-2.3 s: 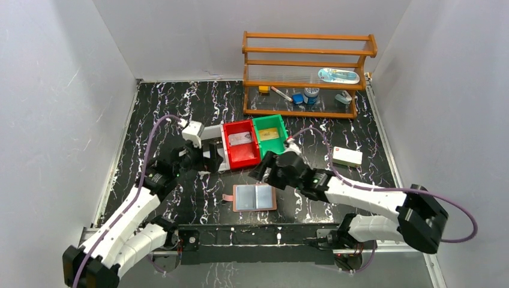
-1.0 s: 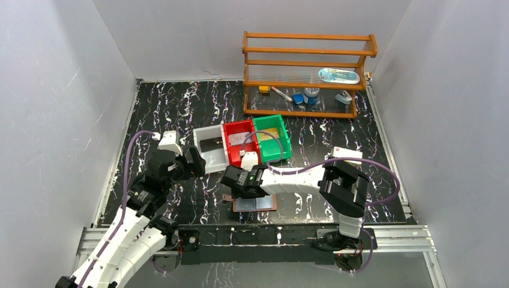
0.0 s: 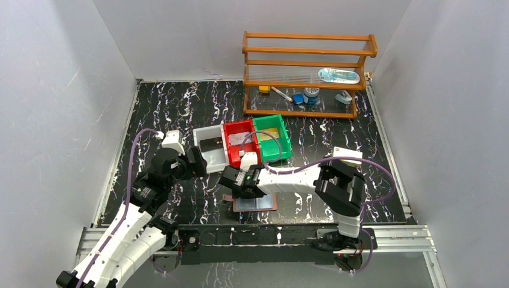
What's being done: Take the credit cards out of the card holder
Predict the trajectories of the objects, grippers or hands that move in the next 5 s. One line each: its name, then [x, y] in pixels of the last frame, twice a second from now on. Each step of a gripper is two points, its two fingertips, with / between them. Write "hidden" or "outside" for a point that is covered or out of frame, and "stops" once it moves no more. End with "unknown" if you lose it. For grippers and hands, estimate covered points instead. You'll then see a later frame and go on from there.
robot's left gripper: [182, 163]/[206, 161] [182, 164]/[206, 162] [183, 164]/[207, 162] [183, 164]/[207, 162] [184, 164]/[208, 163] [215, 179]/[230, 178] [233, 195]/[238, 195] [235, 200]/[240, 200] stops

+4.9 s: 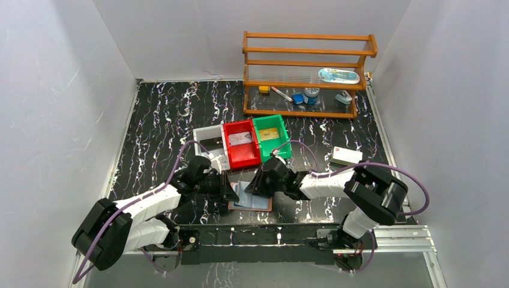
robot's left gripper: [238, 199]/[239, 199] [238, 198]/[239, 198] [240, 196]/[241, 196] [247, 196]/[248, 196] [253, 196]/[253, 196] [252, 197]/[256, 198] [239, 190]/[247, 192] [226, 184]/[239, 184] [229, 195]/[241, 195] [226, 198]/[239, 196] [233, 179]/[245, 176]
robot's right gripper: [246, 190]/[251, 192] [250, 191]/[254, 194] [250, 190]/[256, 195] [252, 183]/[260, 188] [265, 182]/[276, 189] [264, 184]/[275, 191] [263, 185]/[272, 190] [252, 188]/[259, 191] [255, 188]/[263, 192] [258, 185]/[268, 189] [259, 186]/[268, 191]

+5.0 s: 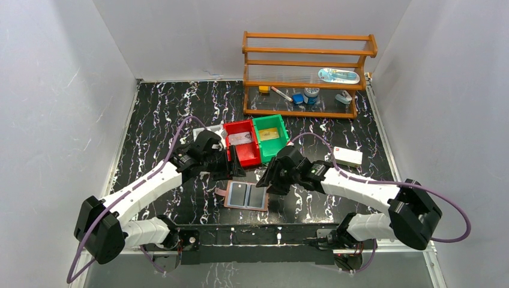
robot's left gripper: [233, 177]/[245, 174] [237, 186]/[247, 184] [244, 189]/[253, 187] [242, 189]/[251, 187] [242, 190]/[251, 189] [244, 195]/[253, 194] [246, 196]/[253, 195] stops
robot's right gripper: [258, 185]/[267, 190] [257, 191]/[263, 194] [258, 197]/[264, 200] [257, 190]/[263, 193] [256, 196]/[262, 200] [258, 197]/[264, 200] [258, 197]/[264, 200] [256, 197]/[262, 201] [256, 197]/[262, 201] [258, 194]/[264, 197] [253, 196]/[259, 199]

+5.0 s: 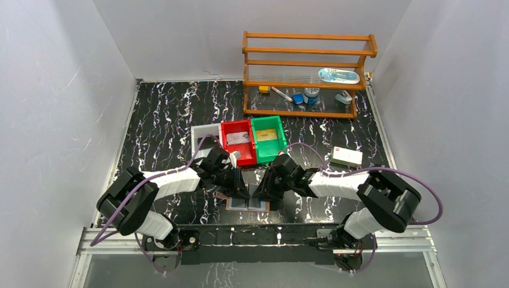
black credit card: [254, 196] [253, 196] [252, 196] [251, 196] [250, 195] [249, 195] [249, 195] [247, 193] [248, 189] [249, 185] [250, 182]
robot's left gripper: [249, 197]/[250, 197] [249, 199]/[250, 198] [249, 199]/[251, 199] [249, 199]/[250, 199] [245, 199]/[246, 199] [245, 199]/[246, 199] [247, 201]/[250, 200] [245, 196]/[246, 196] [243, 189]/[244, 189] [247, 187]/[248, 187] [249, 186]/[250, 186]
robot's right gripper: [253, 195]/[259, 198] [254, 196]/[260, 200] [254, 196]/[260, 200] [255, 196]/[260, 200] [256, 195]/[262, 199] [250, 189]/[255, 192] [251, 195]/[257, 198] [252, 195]/[258, 198] [249, 187]/[257, 191] [253, 181]/[257, 184] [254, 179]/[254, 180]

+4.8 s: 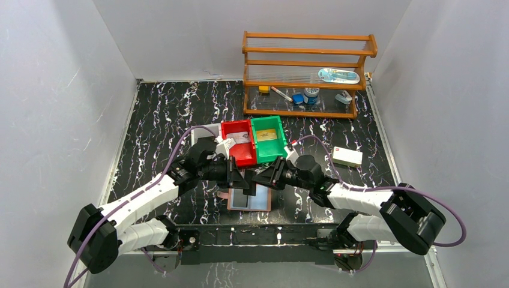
black credit card: [250, 182] [249, 182] [244, 175] [235, 169] [227, 162] hidden hidden hidden hidden hidden hidden
robot's left gripper: [249, 187]/[250, 186] [250, 184]/[251, 184] [247, 180]/[248, 180] [233, 171]/[233, 171] [217, 160]/[217, 160] [200, 144]/[201, 145] [205, 141]/[205, 142] [204, 140]/[205, 141] [207, 138]/[207, 139] [206, 138]/[208, 144] [203, 130]/[210, 143]
robot's right gripper: [252, 178]/[254, 180] [253, 179]/[254, 179] [254, 180]/[256, 182] [257, 182]/[262, 187] [258, 181]/[265, 188] [262, 181]/[269, 189] [266, 180]/[273, 189] [268, 177]/[276, 186] [272, 174]/[280, 184] stops

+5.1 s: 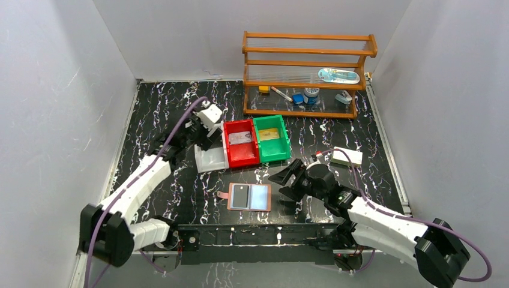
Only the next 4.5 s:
robot's left gripper: [197, 119]/[214, 134] [197, 146]/[219, 150] [206, 162]/[225, 158] [216, 171]/[230, 165] [223, 176]/[232, 173] [230, 188]/[239, 186] [225, 185]/[234, 183] [224, 186]/[234, 184] [231, 188]/[241, 186] [233, 194]/[241, 192]
robot's right gripper: [270, 178]/[279, 189] [256, 176]/[267, 183] [249, 188]/[261, 194] [242, 187]/[254, 192] [246, 191]/[255, 195] [253, 187]/[260, 190] [245, 188]/[253, 190] [244, 195]/[253, 198] stops

